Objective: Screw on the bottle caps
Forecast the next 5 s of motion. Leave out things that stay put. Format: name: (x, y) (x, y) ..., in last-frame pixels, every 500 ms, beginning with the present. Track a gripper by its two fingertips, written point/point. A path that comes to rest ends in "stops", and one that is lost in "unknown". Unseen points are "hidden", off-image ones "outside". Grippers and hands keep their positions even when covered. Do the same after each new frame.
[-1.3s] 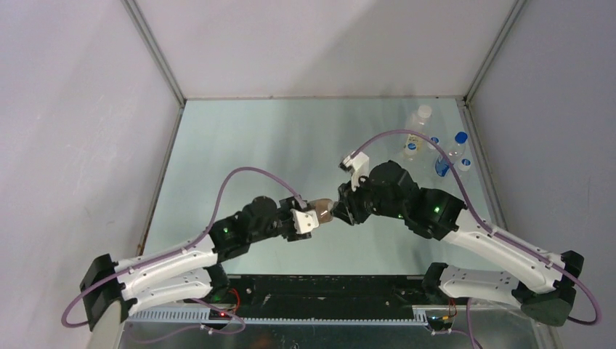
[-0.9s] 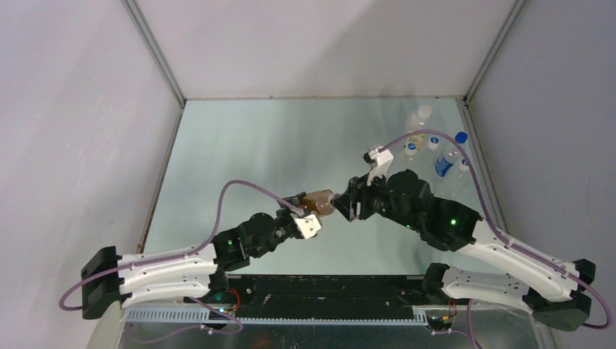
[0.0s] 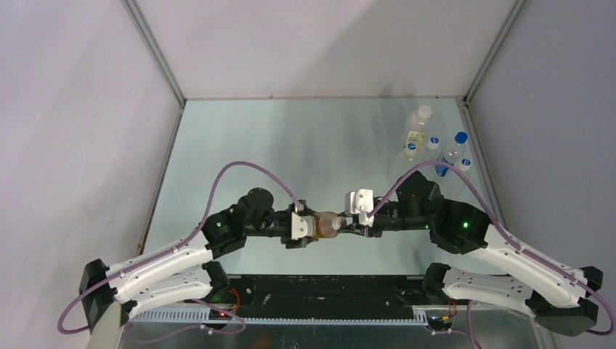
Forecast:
amber tea bottle with white cap: (321, 225) (322, 219) (324, 208) (327, 218) (329, 228) (329, 219) (328, 202) (330, 199) (344, 200) (390, 197) (420, 198)
robot's left gripper: (318, 217)/(318, 239) (312, 201)/(320, 220) (316, 198)/(326, 217) (324, 213)/(325, 235) (324, 222)/(323, 244) (323, 212)/(326, 234) (321, 195)/(333, 212) (326, 193)/(339, 211) (321, 187)/(342, 212) (252, 163)/(282, 174) (227, 162)/(258, 168)
robot's right gripper: (338, 225)/(338, 218) (337, 206)/(342, 203) (337, 196)/(354, 183) (351, 228)/(354, 204) (347, 234)/(346, 219) (343, 218)/(345, 210) (332, 192)/(349, 182) (329, 190)/(345, 179) (347, 182)/(354, 178) (401, 179)/(410, 178) (431, 183)/(440, 185)

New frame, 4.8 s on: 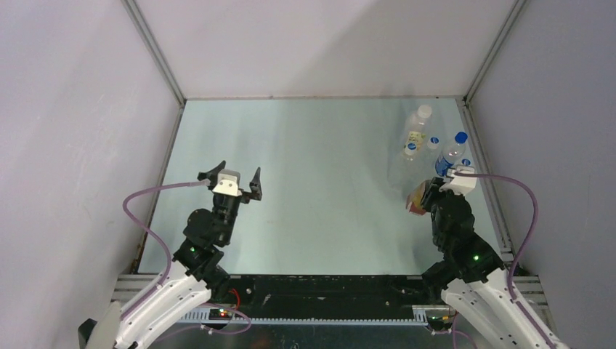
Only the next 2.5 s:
robot's left gripper: (226, 160)/(258, 167) (225, 162)/(257, 168) (225, 162)/(257, 168) (214, 154)/(248, 162) (158, 161)/(199, 164) (181, 168)/(219, 177)
robot's right gripper: (430, 182)/(439, 183) (426, 181)/(434, 183) (416, 181)/(437, 183) (424, 169)/(457, 173) (451, 180)/(487, 181) (451, 186)/(485, 189)

